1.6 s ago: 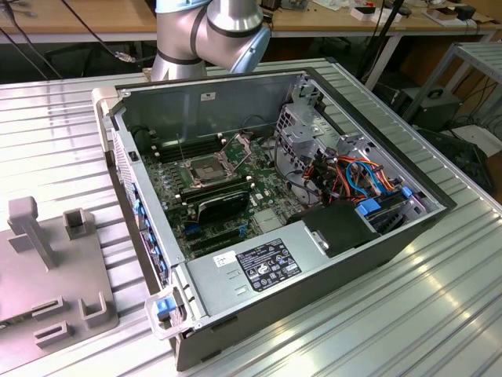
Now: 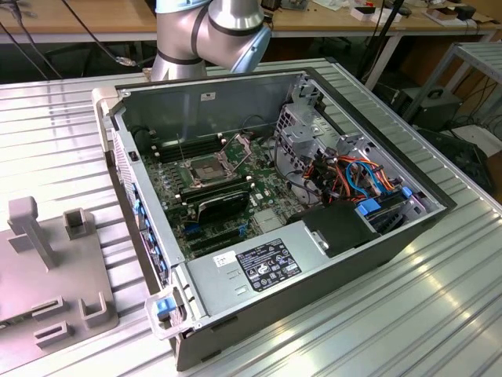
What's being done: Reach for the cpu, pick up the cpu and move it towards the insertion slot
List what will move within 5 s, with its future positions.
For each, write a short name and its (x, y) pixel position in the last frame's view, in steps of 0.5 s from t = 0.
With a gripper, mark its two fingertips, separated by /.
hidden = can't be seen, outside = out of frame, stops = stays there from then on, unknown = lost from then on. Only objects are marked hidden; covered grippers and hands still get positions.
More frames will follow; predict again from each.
silver CPU chip: hidden hidden hidden hidden hidden hidden hidden (0, 157) (2, 156) (6, 154) (12, 153)
black two-finger gripper: outside outside outside outside (0, 176)/(3, 164) (0, 175)/(9, 163) (0, 174)/(16, 162) (0, 173)/(22, 161) (0, 171)/(31, 160) (0, 170)/(39, 158) (0, 168)/(46, 157)

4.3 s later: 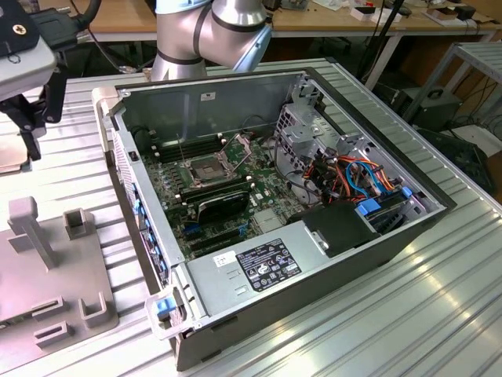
silver CPU chip: (3, 155) (10, 154) (16, 153) (23, 151) (33, 150) (43, 148) (54, 147) (64, 145) (73, 144) (80, 143) (88, 142)
black two-finger gripper: (0, 170)/(36, 159) (0, 169)/(43, 157) (0, 168)/(50, 156) (0, 166)/(57, 155) (4, 164)/(66, 153) (13, 163)/(75, 152) (24, 161)/(85, 151) (36, 159)/(95, 149) (45, 158)/(103, 147) (53, 156)/(110, 146) (61, 155)/(116, 145)

